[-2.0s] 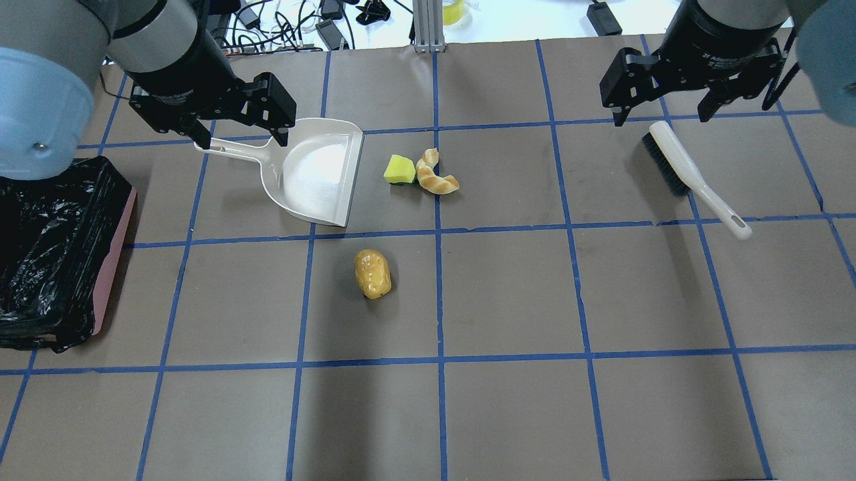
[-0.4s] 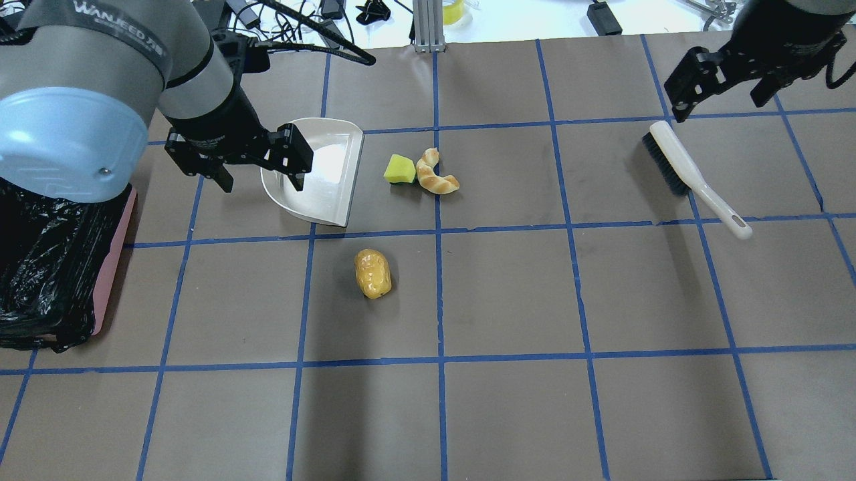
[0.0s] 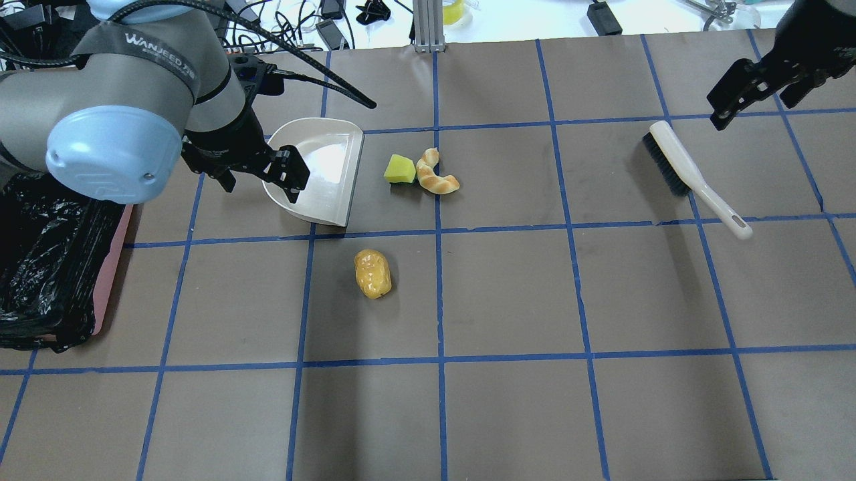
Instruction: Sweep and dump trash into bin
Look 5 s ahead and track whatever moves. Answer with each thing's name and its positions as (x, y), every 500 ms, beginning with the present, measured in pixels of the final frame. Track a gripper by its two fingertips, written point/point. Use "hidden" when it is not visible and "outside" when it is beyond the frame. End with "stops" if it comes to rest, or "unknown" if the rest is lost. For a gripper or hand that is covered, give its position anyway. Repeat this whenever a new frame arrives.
white hand brush with black bristles: (690, 174) (690, 174) (690, 174) (690, 174) (690, 174) (690, 174) (690, 173) (676, 170) (617, 163) (559, 167) (506, 183)
robot's left gripper: (235, 191)/(294, 199) (211, 150)/(248, 181) (243, 142)/(249, 182) (241, 136)/(242, 175) (245, 140)/(242, 177) (247, 144)/(243, 179) (247, 153)/(246, 168) (245, 149)/(244, 163) (248, 152)/(246, 166) (252, 159)/(250, 173) (253, 161)/(251, 175)
robot's right gripper: (717, 124)/(782, 104) (725, 159)/(774, 134) (715, 192)/(758, 170) (709, 204)/(752, 187) (701, 217)/(741, 202) (703, 220)/(734, 208) (710, 217)/(725, 211) (711, 210)/(724, 206) (644, 199)/(657, 197) (554, 207)/(568, 207) (495, 228)/(509, 228)

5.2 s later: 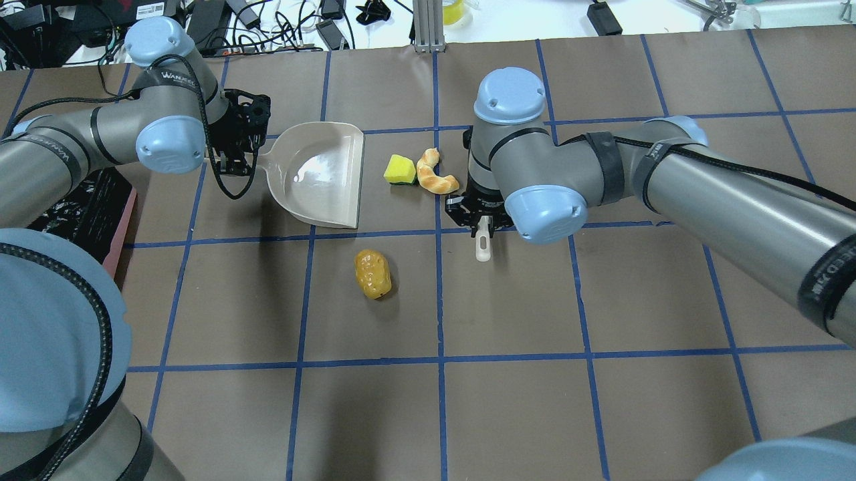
white dustpan: (305, 171) (305, 171) (305, 171) (305, 171) (304, 172) (299, 175) (287, 197) (286, 245) (286, 269) (287, 271) (295, 273)
white hand brush with black bristles: (481, 191) (427, 188) (367, 188) (318, 188) (333, 177) (375, 161) (412, 187) (421, 230) (410, 265) (383, 274) (342, 263)
yellow sponge piece: (400, 170) (380, 164) hidden hidden hidden (296, 185) (284, 208) (284, 255) (284, 278) stops
curved croissant: (435, 174) (410, 167) hidden hidden hidden (305, 155) (296, 177) (294, 221) (292, 243) stops
robot's left gripper: (253, 162)/(250, 176) (253, 163)/(251, 177) (253, 163)/(251, 177) (253, 163)/(251, 177) (252, 161)/(250, 175) (248, 160)/(245, 174) (225, 178)/(222, 192) (228, 234)/(224, 250) (225, 259)/(222, 276) (232, 257)/(229, 273) (238, 258)/(235, 275)
robot's right gripper: (475, 233)/(489, 234) (423, 232)/(437, 234) (352, 223)/(365, 225) (295, 227)/(308, 230) (313, 219)/(327, 221) (361, 204)/(375, 206) (412, 233)/(428, 234) (419, 270)/(435, 271) (401, 307)/(417, 308) (385, 317)/(400, 319) (324, 306)/(338, 310)

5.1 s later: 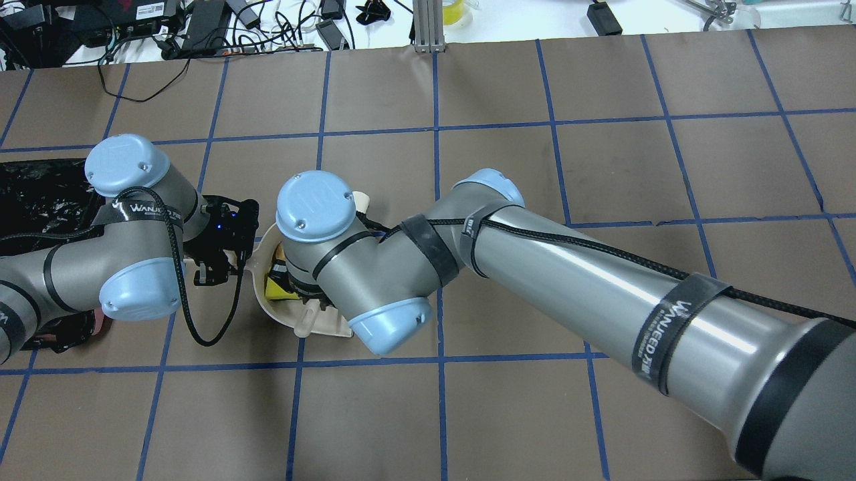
white dustpan: (297, 274) (295, 271) (294, 269) (302, 252) (297, 228) (282, 204) (264, 179) (215, 157) (153, 162) (91, 174) (47, 195)
white hand brush with black bristles: (334, 261) (336, 256) (354, 246) (419, 205) (503, 174) (590, 155) (673, 138) (672, 150) (671, 153) stops
yellow sponge piece: (281, 285) (280, 280) (280, 276) (290, 265) (288, 245) (275, 220) (261, 196) (214, 176) (151, 184) (89, 197) (39, 215)
curved croissant: (294, 250) (293, 246) (293, 243) (303, 228) (299, 206) (282, 182) (263, 159) (216, 138) (158, 142) (101, 153) (57, 171)
golden-brown potato: hidden hidden (314, 269) (323, 255) (321, 233) (309, 208) (295, 183) (249, 162) (188, 171) (129, 186) (82, 209)
robot's left gripper: (238, 258)/(235, 275) (237, 255)/(235, 271) (236, 250)/(234, 266) (245, 243)/(243, 259) (242, 225)/(243, 241) (234, 208)/(235, 224) (205, 183)/(209, 198) (154, 165)/(160, 181) (79, 169)/(83, 186) (18, 182)/(20, 200) outside
robot's right gripper: (312, 301)/(327, 306) (300, 295)/(314, 300) (334, 289)/(348, 293) (399, 257)/(415, 259) (516, 198)/(532, 198) (641, 163)/(657, 163) (679, 179)/(694, 178) (678, 190)/(692, 189) (677, 193)/(691, 193) stops

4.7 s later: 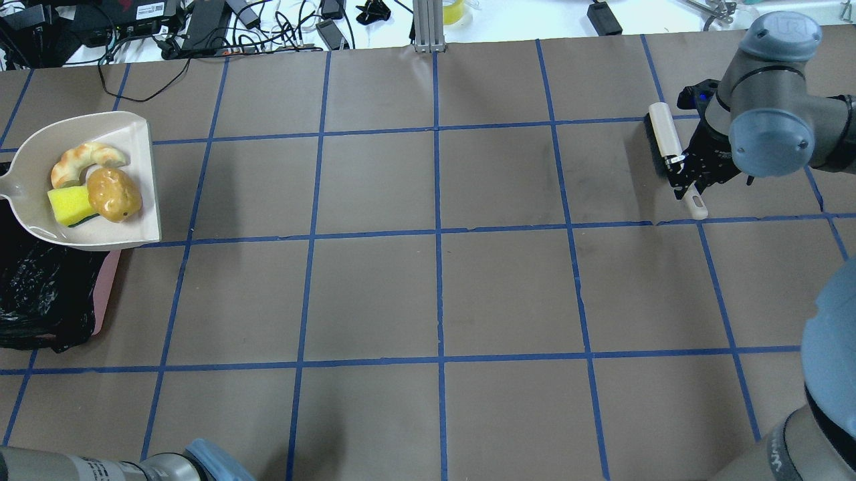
white dustpan: (72, 183) (35, 202) (0, 230) (0, 247) (0, 250) (7, 232) (21, 200) (35, 169) (106, 153) (208, 145) (273, 152)
yellow sponge piece: (72, 204) (31, 218) hidden hidden hidden (15, 278) (18, 286) (22, 294) hidden hidden hidden
curved croissant: (86, 160) (43, 178) (3, 204) hidden hidden (39, 250) (43, 259) (47, 268) (48, 271) (48, 271) hidden
golden-brown potato: (114, 195) (65, 217) (11, 250) hidden hidden hidden hidden hidden hidden hidden hidden
robot's left gripper: (2, 189)/(4, 207) outside outside outside outside outside outside outside (54, 138)/(52, 153) (165, 132)/(162, 146) (226, 135)/(223, 148)
robot's right gripper: (678, 195)/(693, 194) (677, 197)/(693, 196) (665, 188)/(716, 185) (675, 167)/(729, 164) (670, 140)/(724, 138) (669, 133)/(725, 133) (673, 131)/(729, 132) (675, 130)/(732, 131) (680, 130)/(737, 132) (692, 124)/(759, 133) (635, 123)/(709, 132)

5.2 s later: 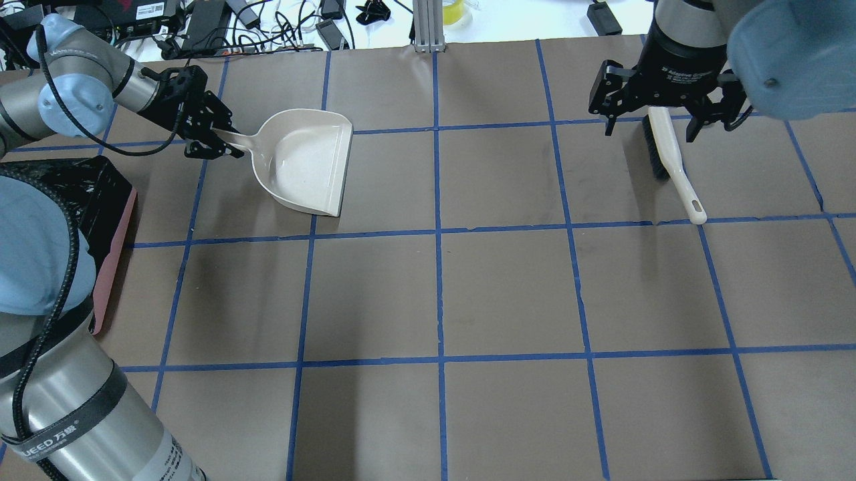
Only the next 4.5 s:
robot's left gripper: (245, 143)/(242, 157) (260, 157)/(257, 170) (260, 156)/(256, 174) (248, 132)/(245, 169) (227, 134)/(239, 169) (212, 149)/(249, 171) (216, 127)/(269, 133) (264, 134)/(326, 137) (255, 139)/(323, 140) (216, 158)/(286, 155)
robot's right gripper: (612, 130)/(686, 137) (581, 137)/(654, 146) (578, 142)/(651, 152) (578, 148)/(651, 158) (579, 150)/(653, 156) stops

